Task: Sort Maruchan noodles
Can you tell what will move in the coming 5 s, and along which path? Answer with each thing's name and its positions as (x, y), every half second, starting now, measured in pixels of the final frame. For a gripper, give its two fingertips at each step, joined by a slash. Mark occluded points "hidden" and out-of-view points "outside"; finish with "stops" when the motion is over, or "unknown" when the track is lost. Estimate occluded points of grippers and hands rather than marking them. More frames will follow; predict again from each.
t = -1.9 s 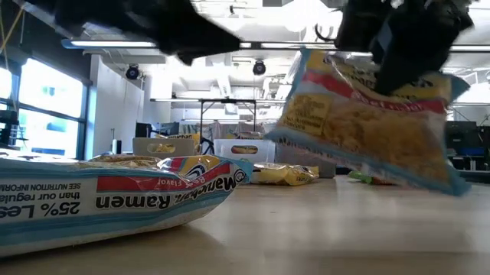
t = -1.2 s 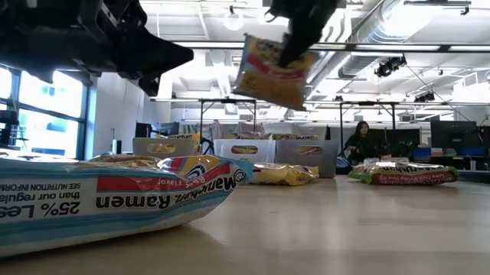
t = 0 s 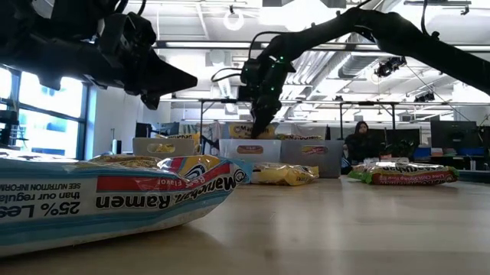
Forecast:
yellow creamy chicken ramen packet: (282, 174) (282, 174) (282, 174) (282, 174) (282, 174) (282, 174) (294, 176) (305, 178) (314, 179) (306, 181) (299, 182)
robot's left gripper: (198, 83)/(198, 83) (197, 86)/(197, 86) (196, 90)/(196, 90) (199, 97)/(199, 97) (196, 107)/(196, 107) (218, 124)/(218, 124) (234, 130)/(234, 129) (240, 125)/(241, 125) stops
robot's right gripper: (254, 138)/(254, 138) (250, 138)/(250, 137) (258, 123)/(258, 123) (242, 106)/(242, 106) (231, 117)/(231, 117) (283, 150)/(283, 150) (271, 163)/(271, 163) (284, 167)/(284, 167) (325, 148)/(325, 148) (290, 172)/(290, 172) (325, 148)/(325, 148)

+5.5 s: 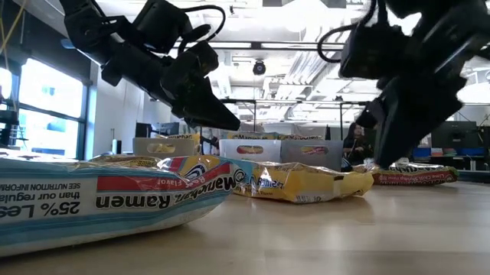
yellow creamy chicken ramen packet: (299, 182) (299, 182) (299, 182) (298, 182) (297, 183) (297, 183) (294, 183) (296, 183) (303, 178) (304, 164) (299, 160)
robot's left gripper: (239, 127)/(239, 125) (242, 122)/(242, 119) (242, 120)/(242, 117) (242, 120)/(243, 116) (243, 127)/(243, 123) (275, 158)/(277, 155) (286, 173)/(287, 165) (282, 167)/(282, 166) (289, 161)/(289, 161) (292, 119)/(292, 119) (288, 119)/(288, 119)
robot's right gripper: (379, 165)/(379, 165) (346, 176)/(346, 176) (347, 163)/(347, 163) (361, 177)/(361, 177) (362, 179)/(362, 179) (365, 206)/(365, 206) (366, 206)/(366, 206) (366, 206)/(366, 206) (350, 159)/(350, 159) (341, 149)/(340, 162) (359, 138)/(354, 162)

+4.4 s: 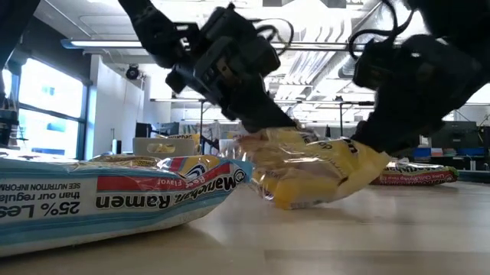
yellow creamy chicken ramen packet: (305, 165) (299, 160) (299, 160) (301, 160) (274, 160) (275, 156) (285, 145) (296, 126) (277, 85) (264, 120) (258, 125)
robot's left gripper: (294, 127)/(294, 127) (288, 118)/(288, 118) (289, 120)/(289, 120) (291, 118)/(291, 118) (293, 118)/(293, 118) (289, 101)/(289, 101) (256, 80)/(256, 80) (216, 66)/(211, 61) (219, 71)/(208, 57) (233, 67)/(222, 50) (248, 76)/(238, 61)
robot's right gripper: (344, 155)/(343, 162) (352, 139)/(347, 162) (357, 119)/(354, 147) (340, 135)/(337, 167) (283, 146)/(286, 173) (285, 160)/(287, 168) (294, 145)/(294, 151) (320, 135)/(318, 137) (311, 90)/(308, 93) (299, 113)/(296, 115) (291, 112)/(289, 114)

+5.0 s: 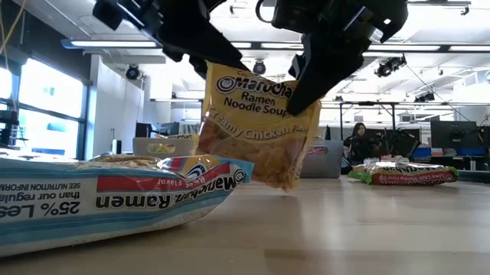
yellow creamy chicken ramen packet: (258, 125) (234, 126) (225, 123) (207, 106) (188, 94) (173, 93) (169, 122) (179, 132) (177, 137) (174, 141) (172, 145)
robot's left gripper: (248, 76)/(238, 61) (240, 89)/(227, 79) (242, 104)/(230, 98) (230, 88)/(226, 87) (181, 88)/(179, 89) (177, 83)/(176, 83) (173, 111)/(173, 111) (182, 121)/(182, 121) (176, 130)/(176, 131) (175, 131)/(175, 133) (177, 119)/(177, 122)
robot's right gripper: (291, 112)/(289, 114) (270, 107)/(269, 110) (259, 104)/(258, 106) (265, 79)/(263, 86) (307, 62)/(304, 64) (294, 73)/(294, 73) (280, 86)/(280, 86) (280, 90)/(280, 90) (280, 88)/(280, 88) stops

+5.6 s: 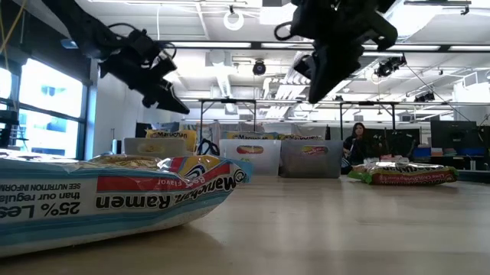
robot's left gripper: (189, 111)/(188, 112) (194, 101)/(194, 101) (207, 78)/(207, 78) (200, 82)/(199, 81) (181, 99)/(180, 99) (171, 115)/(168, 115) (165, 137)/(164, 139) (138, 139)/(137, 141) (128, 145)/(127, 153) (135, 152)/(130, 160) (139, 163)/(137, 165)
robot's right gripper: (313, 102)/(313, 102) (305, 142)/(305, 142) (302, 116)/(302, 116) (310, 106)/(310, 106) (309, 131)/(309, 131) (307, 151)/(307, 151) (292, 143)/(292, 143) (289, 153)/(289, 153) (292, 159)/(292, 159) stops

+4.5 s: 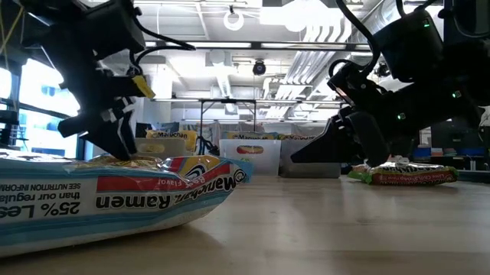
blue-edged beef ramen packet: (132, 169) (135, 168) (129, 166) (133, 160) (137, 153) (132, 150) (132, 150) (133, 150) (134, 151) (137, 151) (145, 141)
robot's left gripper: (135, 152)/(130, 160) (139, 163)/(137, 165) (127, 162)/(127, 162) (130, 187)/(130, 187) (131, 186)/(131, 186) (131, 186)/(131, 186) (130, 186)/(130, 186) (130, 186)/(130, 186) (131, 185)/(131, 185) (135, 184)/(135, 184) (123, 133)/(123, 133)
robot's right gripper: (292, 159)/(292, 159) (292, 159)/(292, 159) (291, 162)/(291, 162) (228, 133)/(235, 141) (189, 97)/(197, 108) (150, 118)/(159, 132) (150, 109)/(159, 128) (156, 101)/(164, 121) (150, 120)/(162, 138) (150, 137)/(157, 145) (154, 126)/(156, 130)

